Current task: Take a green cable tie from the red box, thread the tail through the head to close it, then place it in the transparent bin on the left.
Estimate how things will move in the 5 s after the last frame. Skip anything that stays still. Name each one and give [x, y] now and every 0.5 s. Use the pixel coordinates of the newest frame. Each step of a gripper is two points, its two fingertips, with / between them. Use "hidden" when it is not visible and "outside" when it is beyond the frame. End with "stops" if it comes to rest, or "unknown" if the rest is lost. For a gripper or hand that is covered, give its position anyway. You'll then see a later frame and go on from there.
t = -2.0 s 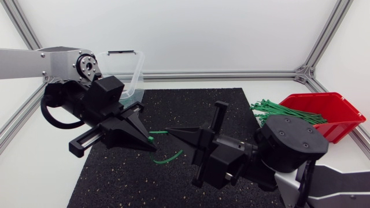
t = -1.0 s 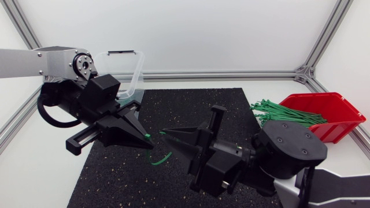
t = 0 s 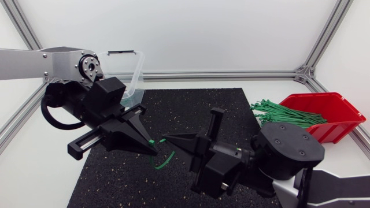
robot's left gripper: [155, 157]/[155, 157] [158, 161]/[158, 161] [159, 161]/[159, 161] [161, 158]/[161, 158] stops

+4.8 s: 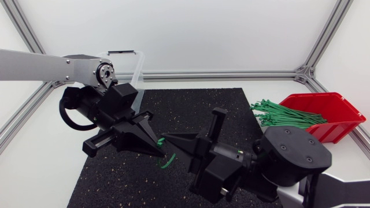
robot's left gripper: [163, 159]/[163, 159] [162, 158]/[162, 158] [162, 155]/[162, 155] [163, 156]/[163, 156] [163, 156]/[163, 156] [164, 158]/[164, 158] [164, 158]/[164, 158] [164, 153]/[164, 153] [166, 154]/[166, 154] stops
robot's right gripper: [160, 135]/[160, 135] [161, 138]/[161, 138] [163, 138]/[163, 138] [164, 137]/[164, 137] [164, 137]/[164, 137] [164, 134]/[164, 134] [164, 134]/[164, 134] [162, 136]/[162, 136] [162, 135]/[162, 135] [162, 137]/[162, 137] [163, 141]/[167, 124]

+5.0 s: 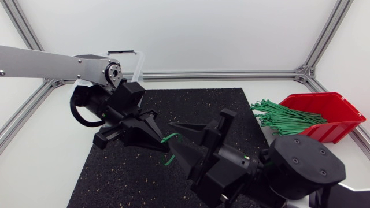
green cable tie: [171, 148] [169, 136] [169, 133] [169, 133] [169, 133] [169, 133] [169, 132] [168, 130] [165, 124] [155, 107] [151, 90]
robot's left gripper: [168, 153]/[168, 153] [168, 140]/[168, 140] [168, 136]/[168, 136] [168, 136]/[168, 136] [168, 136]/[168, 136] [168, 136]/[168, 136] [169, 135]/[169, 135] [169, 134]/[169, 134] [167, 128]/[167, 128] [158, 115]/[158, 115] [149, 106]/[149, 106]
robot's right gripper: [163, 141]/[167, 124] [171, 133]/[178, 115] [165, 136]/[171, 120] [158, 134]/[160, 125] [158, 129]/[159, 124] [160, 124]/[160, 124] [154, 127]/[154, 127] [151, 128]/[151, 128] [141, 133]/[147, 113] [167, 106]/[189, 65] [175, 104]/[199, 63]

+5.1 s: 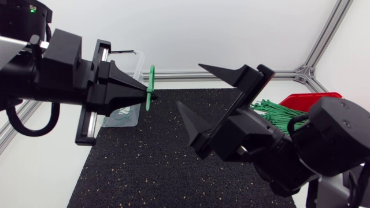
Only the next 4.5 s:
green cable tie: [150, 87] [143, 71] [117, 51] [118, 78] [120, 105] stops
robot's left gripper: [157, 100]/[157, 100] [152, 80]/[152, 80] [125, 54]/[125, 54] [116, 61]/[119, 63] [102, 56]/[123, 64] [71, 41]/[100, 49] [45, 54]/[79, 63] [27, 80]/[65, 83] [30, 100]/[66, 101] [36, 120]/[71, 121]
robot's right gripper: [176, 104]/[200, 63] [188, 101]/[211, 65] [200, 70]/[231, 39] [207, 66]/[240, 37] [217, 63]/[251, 36] [260, 47]/[303, 27] [309, 57]/[356, 46] [311, 85]/[355, 80] [297, 114]/[334, 112] [290, 125]/[323, 124]

